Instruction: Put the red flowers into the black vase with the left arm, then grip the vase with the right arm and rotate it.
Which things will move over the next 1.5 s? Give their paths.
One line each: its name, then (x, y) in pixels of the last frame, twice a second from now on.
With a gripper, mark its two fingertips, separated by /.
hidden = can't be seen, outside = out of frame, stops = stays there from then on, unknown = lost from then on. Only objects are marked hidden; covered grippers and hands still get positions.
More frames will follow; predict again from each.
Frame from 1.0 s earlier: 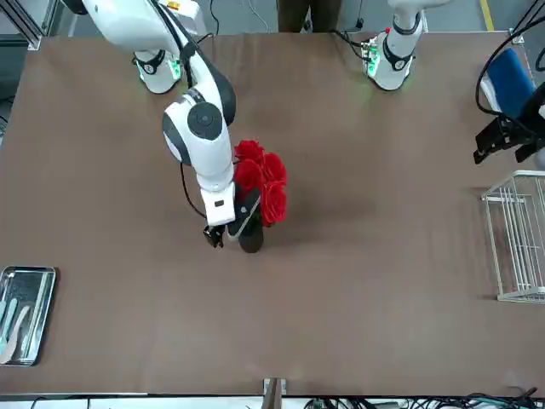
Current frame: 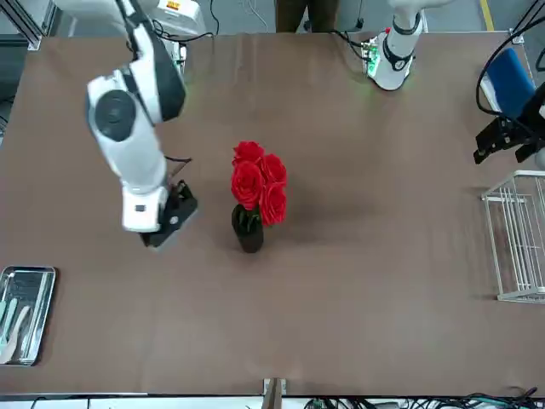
left gripper: (186, 213)/(163, 227) (129, 211)/(98, 214) (77, 181)/(41, 180) (52, 164)/(14, 162)

